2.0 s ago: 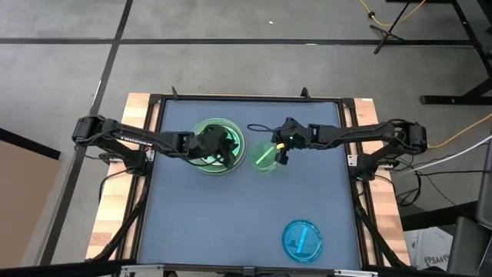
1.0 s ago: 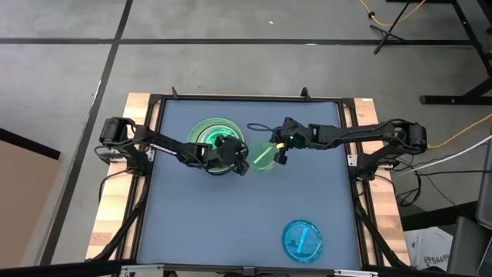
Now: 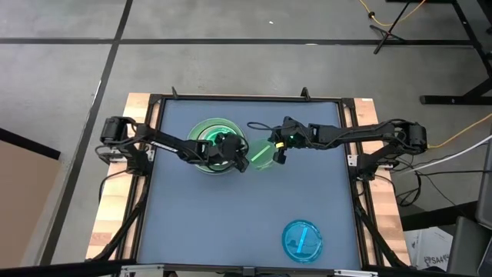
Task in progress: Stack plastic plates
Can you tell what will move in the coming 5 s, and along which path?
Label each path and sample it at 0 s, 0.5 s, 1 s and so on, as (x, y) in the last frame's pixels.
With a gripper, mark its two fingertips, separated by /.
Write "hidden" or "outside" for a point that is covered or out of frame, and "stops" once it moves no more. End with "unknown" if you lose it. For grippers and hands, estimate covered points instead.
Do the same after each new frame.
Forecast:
translucent green plastic plate: (261, 154) (260, 153) (260, 152) (260, 152) (256, 152) (237, 146) (226, 143) (220, 143) stops
robot's left gripper: (245, 146)/(248, 149) (245, 148)/(247, 150) (246, 149)/(246, 149) (246, 149)/(247, 149) (246, 148)/(246, 148) (226, 141)/(226, 141) (214, 133)/(214, 133) (206, 135)/(206, 135) stops
robot's right gripper: (269, 140)/(269, 140) (268, 140)/(268, 140) (268, 141)/(268, 139) (268, 141)/(269, 136) (275, 138)/(277, 133) (279, 142)/(280, 138) (278, 147)/(279, 142) stops

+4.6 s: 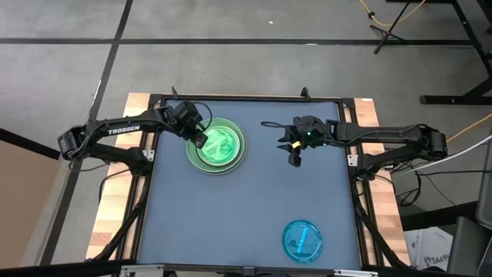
robot's right gripper: (278, 147)/(279, 142) (278, 147)/(279, 142) (278, 147)/(279, 142) (278, 147)/(279, 142) (278, 147)/(279, 142) (282, 159)/(282, 155) (293, 193)/(292, 188) (310, 221)/(309, 216) (313, 220)/(313, 215) (311, 220)/(311, 215) (309, 224)/(310, 218)

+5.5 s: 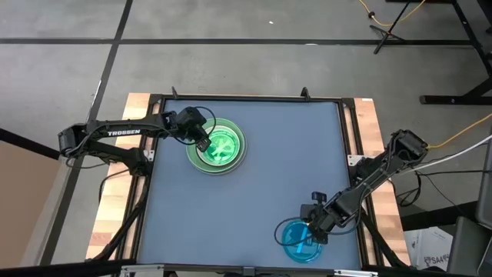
translucent blue plastic plate: (302, 241) (302, 241) (302, 241) (303, 241) (304, 242) (302, 239) (298, 232) (287, 211) (277, 191) (270, 181) (266, 179)
robot's left gripper: (206, 133)/(209, 136) (206, 133)/(209, 136) (206, 133)/(209, 136) (206, 133)/(209, 136) (206, 133)/(209, 136) (206, 133)/(209, 136) (206, 133)/(209, 136) (214, 136)/(216, 139) (218, 144)/(220, 147) (227, 145)/(229, 148) (234, 146)/(236, 150)
robot's right gripper: (308, 224)/(309, 219) (307, 227)/(307, 222) (307, 227)/(307, 222) (307, 225)/(307, 224) (307, 224)/(307, 224) (305, 222)/(305, 222) (297, 212)/(297, 212) (288, 191)/(288, 191) (280, 171)/(280, 171) (266, 160)/(266, 160) (265, 157)/(265, 157)

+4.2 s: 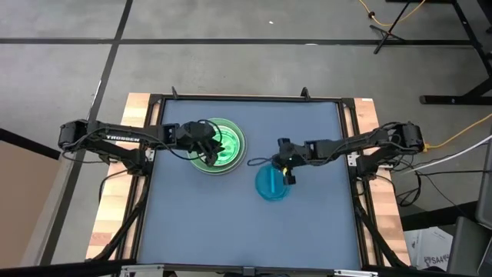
translucent blue plastic plate: (273, 182) (269, 180) (265, 178) (261, 175) (260, 175) (258, 174) stops
robot's left gripper: (222, 145)/(224, 149) (229, 143)/(231, 147) (239, 152)/(241, 156) (246, 160)/(248, 164) (246, 162)/(248, 166) (245, 162)/(248, 166) (243, 161)/(245, 164) stops
robot's right gripper: (273, 165)/(273, 165) (265, 159)/(265, 159) (265, 157)/(265, 157) (265, 157)/(265, 157) (265, 157)/(265, 157) (265, 157)/(265, 157) (263, 156)/(263, 156) (263, 156)/(263, 156) (263, 157)/(263, 155) (263, 158)/(264, 154) (266, 153)/(267, 149)

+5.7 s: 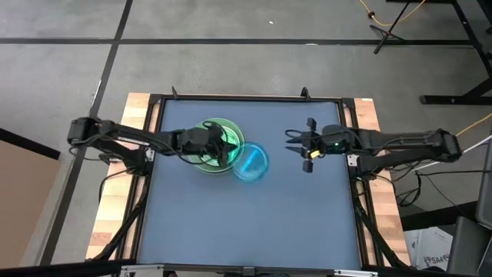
translucent blue plastic plate: (250, 162) (238, 149) (222, 146) stops
robot's left gripper: (238, 148)/(238, 148) (226, 135)/(226, 135) (210, 135)/(210, 135) (206, 134)/(206, 134) (207, 137)/(208, 137) (206, 137)/(209, 139) (206, 134)/(209, 135) (206, 131)/(208, 133) (191, 126)/(192, 130) (170, 130)/(170, 134) (173, 140)/(172, 144)
robot's right gripper: (285, 147)/(286, 142) (305, 143)/(305, 139) (316, 141)/(316, 136) (316, 141)/(317, 136) (316, 141)/(317, 136) (316, 141)/(317, 136) (316, 141)/(317, 136) (316, 141)/(317, 137) (317, 141)/(318, 136) (328, 137)/(328, 133) (335, 137)/(336, 133)

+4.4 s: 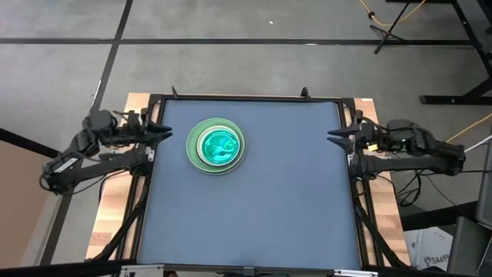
robot's left gripper: (174, 129)/(174, 133) (169, 137)/(168, 141) (185, 143)/(185, 147) (191, 144)/(190, 148) (191, 146)/(190, 150) (192, 151)/(191, 156) (195, 154)/(194, 158) stops
robot's right gripper: (326, 138)/(326, 133) (334, 138)/(334, 133) (333, 139)/(333, 135) (313, 149)/(313, 144) (308, 152)/(308, 148) (306, 154)/(306, 150) (305, 154)/(305, 150) stops

